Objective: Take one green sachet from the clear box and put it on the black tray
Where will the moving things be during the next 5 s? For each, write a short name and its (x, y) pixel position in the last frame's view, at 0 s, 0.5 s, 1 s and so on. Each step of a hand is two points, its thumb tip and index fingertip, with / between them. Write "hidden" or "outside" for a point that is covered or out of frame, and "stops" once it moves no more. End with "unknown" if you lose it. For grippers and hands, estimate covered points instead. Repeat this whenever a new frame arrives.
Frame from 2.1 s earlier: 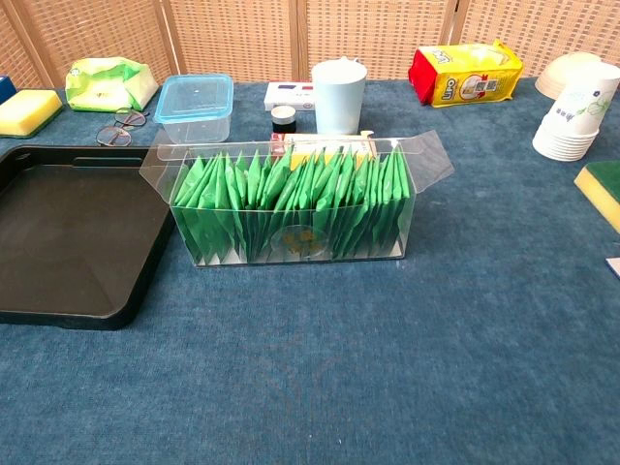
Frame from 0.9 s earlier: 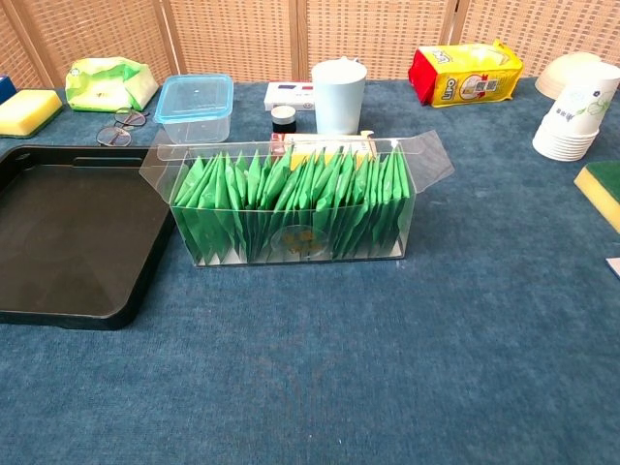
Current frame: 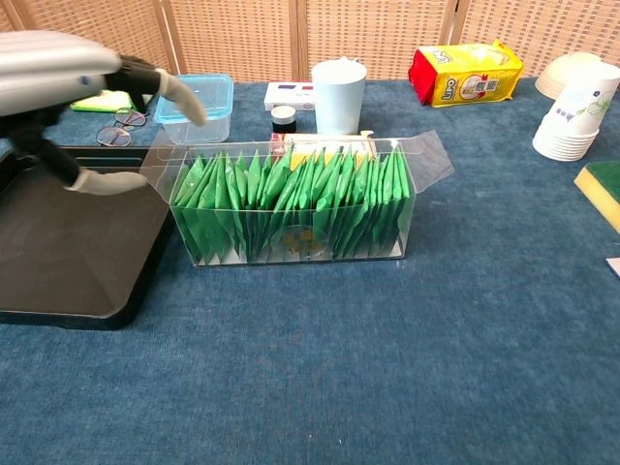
clear plastic box with hinged lid: (294, 200) (294, 200) (294, 195) (295, 188) (297, 184) (297, 184) (297, 184) (297, 184) (297, 184) (297, 185) (297, 189)
five-fingered robot hand: (145, 179)/(202, 122) (222, 169)/(271, 115) (255, 129)/(279, 126) (257, 104)/(269, 121) (264, 88)/(270, 106) (263, 91)/(274, 90) (255, 60)/(276, 15) (202, 75)/(249, 33) (223, 143)/(270, 117) (254, 167)/(295, 145) (272, 176)/(309, 156)

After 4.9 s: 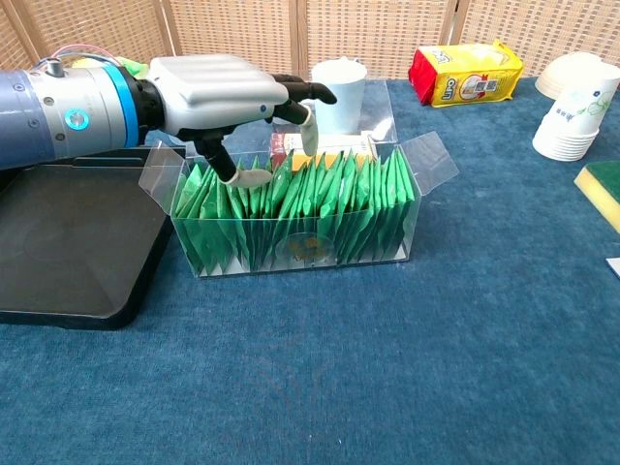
green sachet: (277, 205) (277, 205) (276, 206) (274, 207) (274, 204) (279, 186) (275, 111) (239, 52) (113, 58) (66, 145) (79, 212)
five-fingered robot hand: (270, 175)/(311, 153) (277, 178)/(303, 166) (277, 177)/(294, 169) (276, 182)/(285, 175) (280, 175)/(281, 171) (284, 155)/(285, 150) (271, 89)/(272, 80) (219, 21)/(218, 15) (80, 21)/(77, 15) (34, 110)/(39, 101) (9, 114)/(41, 77)

